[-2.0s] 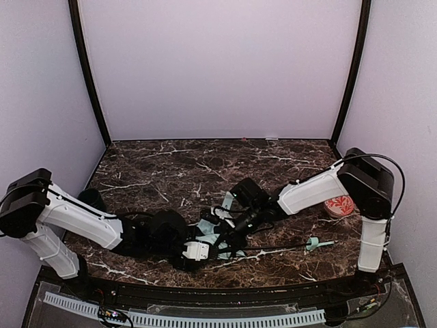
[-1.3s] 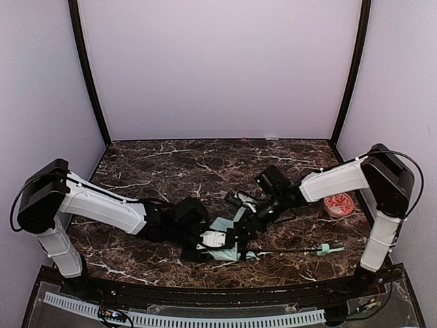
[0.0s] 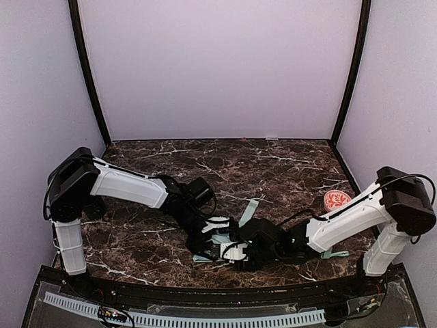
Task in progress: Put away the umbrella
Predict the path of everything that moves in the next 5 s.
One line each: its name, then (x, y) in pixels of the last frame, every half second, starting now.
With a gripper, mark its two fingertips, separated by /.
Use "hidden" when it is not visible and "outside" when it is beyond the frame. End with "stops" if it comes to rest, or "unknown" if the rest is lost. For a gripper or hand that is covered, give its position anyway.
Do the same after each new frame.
mint green and black folding umbrella: (244, 243) (241, 243) (238, 247) (234, 250) (235, 253) (236, 252) (236, 243) (220, 203) (212, 192) (219, 207) (223, 222)
left gripper: (213, 258)/(223, 243) (205, 254)/(216, 238) (192, 233)/(186, 225) (200, 264)/(201, 245) (204, 272)/(212, 256) (209, 265)/(216, 250) (210, 255)/(217, 241) (195, 222)/(203, 207) (190, 195)/(193, 184) (197, 219)/(201, 207) (205, 242)/(211, 229)
right gripper: (217, 262)/(217, 247) (214, 259)/(214, 245) (223, 257)/(221, 246) (228, 266)/(218, 259) (229, 266)/(220, 256) (234, 264)/(224, 254) (241, 237)/(233, 229) (244, 191)/(250, 172) (229, 206)/(229, 188) (228, 211)/(233, 193) (230, 208)/(237, 197)

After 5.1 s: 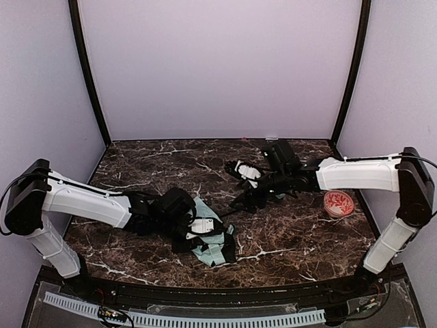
mint green and black folding umbrella: (223, 225) (222, 225) (218, 225) (220, 198) (262, 121) (255, 153) (233, 197) (224, 217) (215, 236) (217, 237) (219, 238)
left gripper: (207, 247)/(213, 234) (205, 247)/(211, 234) (202, 249)/(208, 236) (199, 243)/(199, 226) (197, 222)/(188, 208) (195, 218)/(187, 207) (195, 226)/(191, 213) (197, 238)/(199, 222) (198, 249)/(206, 232) (199, 248)/(207, 234) (200, 249)/(207, 237)
right gripper: (231, 206)/(238, 197) (234, 212)/(236, 205) (234, 215)/(235, 209) (248, 194)/(249, 188) (281, 130)/(281, 123) (261, 169)/(261, 161) (243, 215)/(243, 206) (243, 235)/(243, 226) (243, 254)/(243, 246) (228, 263)/(225, 252) (216, 270)/(211, 256)

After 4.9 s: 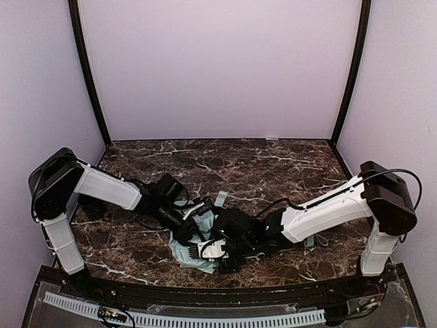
mint green and black folding umbrella: (218, 238) (223, 239) (228, 241) (233, 243) (238, 241) (242, 239) (242, 239) (242, 239) (242, 239) (241, 237) (238, 234)
left gripper: (199, 247)/(207, 236) (201, 254)/(208, 240) (202, 260)/(208, 244) (203, 266)/(209, 248) (209, 267)/(214, 252) (211, 259)/(218, 245) (210, 258)/(217, 246) (210, 260)/(215, 250) (209, 260)/(214, 251) (205, 258)/(210, 246) (199, 257)/(202, 239)
right gripper: (216, 271)/(210, 256) (219, 269)/(213, 257) (223, 267)/(215, 257) (227, 265)/(218, 258) (231, 263)/(222, 255) (235, 238)/(227, 232) (233, 242)/(228, 232) (229, 257)/(228, 242) (219, 265)/(219, 249) (217, 262)/(215, 249) (223, 253)/(216, 245)

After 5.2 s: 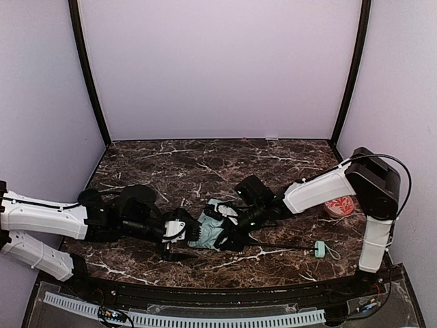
mint green and black folding umbrella: (238, 232) (239, 238) (240, 239) (242, 241) (242, 242) (242, 242) (242, 242) (242, 241) (242, 241) (245, 238) (246, 230)
left gripper: (197, 257)/(199, 236) (207, 260)/(211, 244) (209, 256)/(216, 242) (208, 259)/(217, 245) (207, 260)/(213, 249) (205, 262)/(210, 251) (198, 252)/(199, 236) (201, 254)/(204, 235) (208, 261)/(216, 244) (214, 252)/(222, 238) (217, 243)/(224, 229)
right gripper: (225, 250)/(216, 244) (229, 257)/(219, 250) (234, 253)/(227, 244) (240, 249)/(235, 237) (234, 261)/(234, 243) (221, 262)/(221, 247) (224, 259)/(219, 249) (230, 255)/(221, 247) (233, 254)/(223, 245) (236, 244)/(228, 235) (239, 237)/(233, 230)

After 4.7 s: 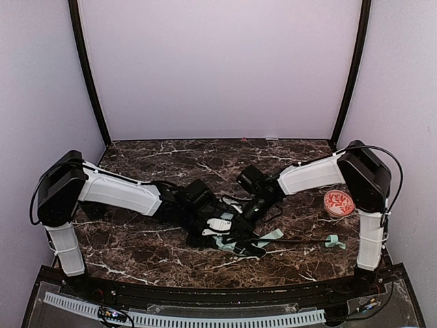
mint green and black folding umbrella: (247, 235) (244, 225) (241, 215) (237, 203) (225, 187) (218, 177) (222, 183) (233, 209) (227, 212) (222, 185) (212, 147)
left gripper: (217, 246)/(225, 233) (217, 240)/(224, 226) (217, 233)/(223, 219) (214, 225)/(220, 212) (204, 210)/(206, 199) (194, 202)/(194, 194) (191, 216)/(189, 207) (197, 236)/(201, 222) (195, 225)/(200, 212) (195, 195)/(197, 183) (186, 162)/(190, 151)
right gripper: (239, 236)/(231, 228) (239, 239)/(234, 232) (239, 242)/(238, 236) (238, 241)/(240, 237) (231, 228)/(233, 224) (224, 214)/(225, 211) (218, 199)/(219, 195) (228, 183)/(228, 179) (246, 161)/(249, 156) (267, 128)/(275, 122) (253, 151)/(265, 140)

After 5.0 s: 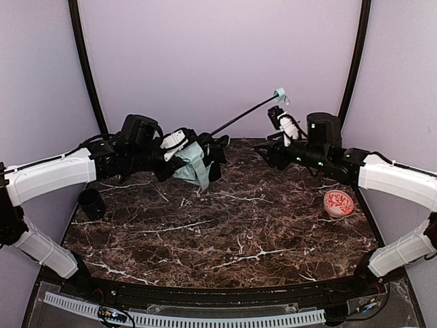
mint green and black folding umbrella: (212, 149) (218, 119) (223, 110) (227, 105) (229, 107) (230, 116) (234, 141) (241, 195) (235, 225) (232, 224) (231, 224)
left gripper: (186, 164)/(190, 152) (188, 137)/(190, 125) (190, 127)/(190, 117) (191, 123)/(191, 113) (193, 126)/(192, 115) (192, 138)/(191, 126) (189, 168)/(189, 155) (196, 210)/(202, 197) (199, 236)/(205, 224) (198, 241)/(203, 230) (201, 243)/(205, 235)
right gripper: (255, 148)/(267, 138) (228, 189)/(235, 173) (219, 188)/(225, 171) (212, 189)/(217, 174) (209, 189)/(214, 182) (218, 169)/(220, 165) (231, 130)/(231, 125) (222, 149)/(222, 145) (220, 189)/(221, 185) (219, 216)/(218, 210) (214, 229)/(213, 221)

